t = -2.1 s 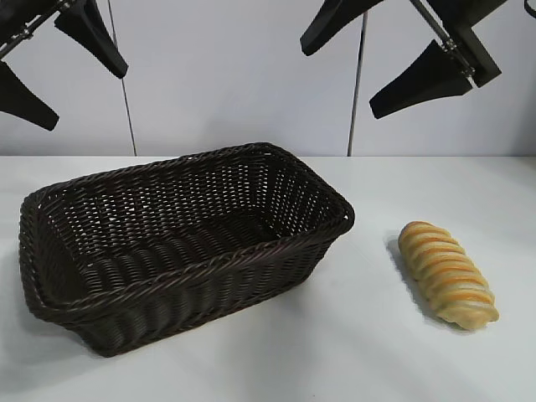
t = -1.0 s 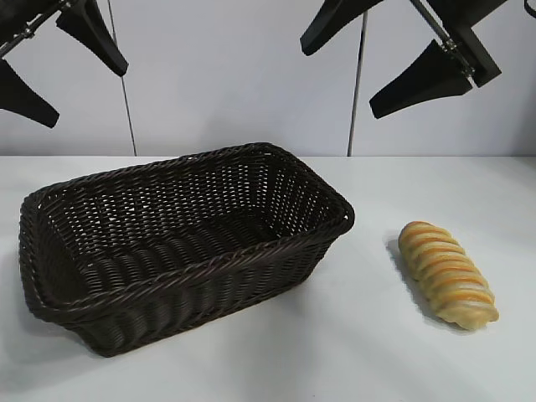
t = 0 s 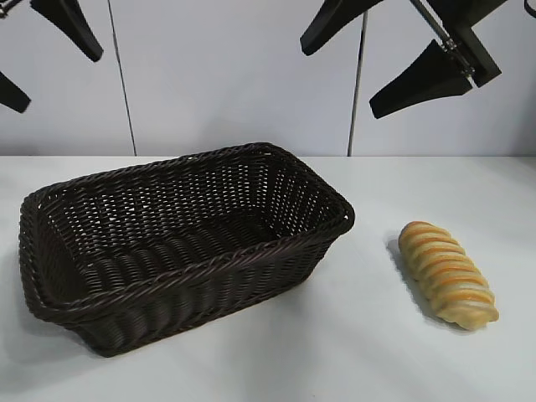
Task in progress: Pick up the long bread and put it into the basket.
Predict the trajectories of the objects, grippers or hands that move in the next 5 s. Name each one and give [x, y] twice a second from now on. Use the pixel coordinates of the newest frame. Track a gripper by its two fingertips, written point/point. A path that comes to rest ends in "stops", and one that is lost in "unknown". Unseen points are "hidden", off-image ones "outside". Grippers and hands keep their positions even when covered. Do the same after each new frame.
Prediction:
dark wicker basket: [183, 246] [183, 246] [183, 246] [183, 246] [183, 246] [183, 246] [183, 246] [183, 246] [185, 249] [181, 246] [168, 206]
left gripper: [99, 57]/[26, 107] outside outside outside [21, 129]/[0, 147] [37, 162]/[0, 186] [68, 207]/[2, 240] [97, 243]/[6, 282] [69, 265]/[43, 276] [61, 252]/[36, 262] [45, 199]/[21, 209]

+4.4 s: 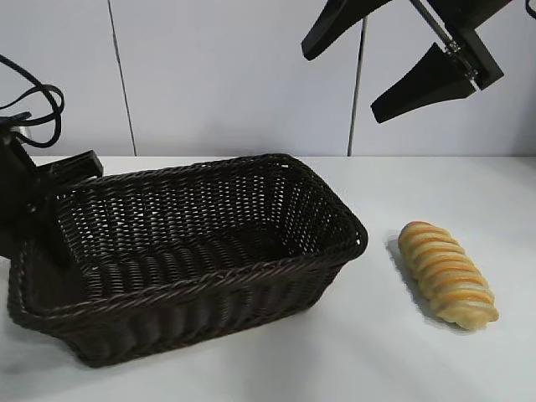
dark wicker basket: [185, 257] [171, 217] [158, 177] [149, 152] [156, 200] [170, 227] [171, 237] [172, 241] stops
left gripper: [65, 266]/[40, 277] [49, 214]/[25, 224] [33, 162]/[10, 170] [23, 129]/[0, 136] [37, 183]/[13, 191] [72, 216]/[36, 229] [92, 222]/[24, 240] [95, 211]/[14, 231] [66, 149]/[5, 167] [21, 64]/[1, 82] outside

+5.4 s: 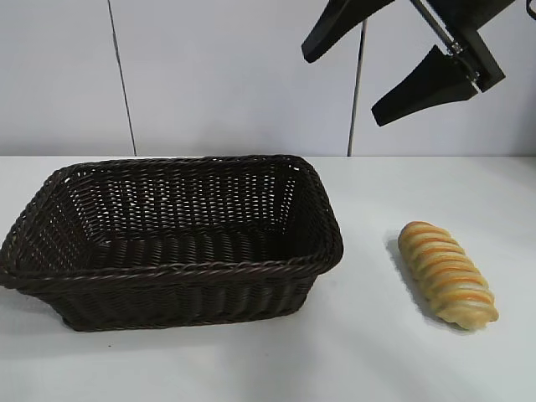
right gripper: [306, 57]/[376, 119] [308, 60]/[378, 121] [310, 63]/[380, 122] [311, 64]/[381, 123] [312, 66]/[382, 124] [312, 66]/[383, 124] [312, 66]/[383, 123] [376, 19]/[442, 43] [418, 54]/[494, 64] [430, 132]/[515, 138] [414, 209]/[493, 212]

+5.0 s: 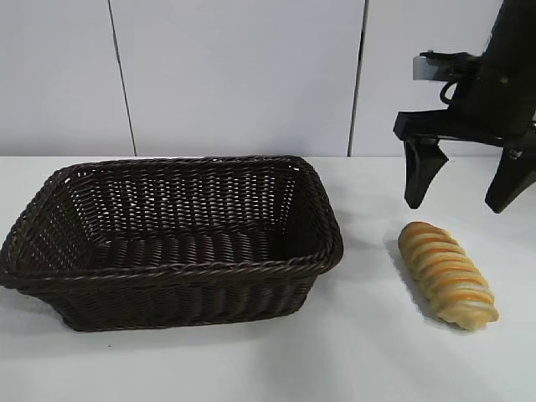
long ridged bread: [447, 275] [446, 274] [446, 267] [458, 173] [407, 90] [316, 114] [253, 185] [213, 233] [215, 236] [218, 240] [218, 240]
right gripper: [413, 206]/[494, 209] [423, 238]/[475, 239] [434, 258]/[459, 256] [445, 165]/[470, 162] [395, 83]/[420, 79] [306, 108]/[329, 105] [245, 184]/[266, 182] [208, 199]/[239, 197] [214, 104]/[274, 105] [220, 10]/[309, 12] outside

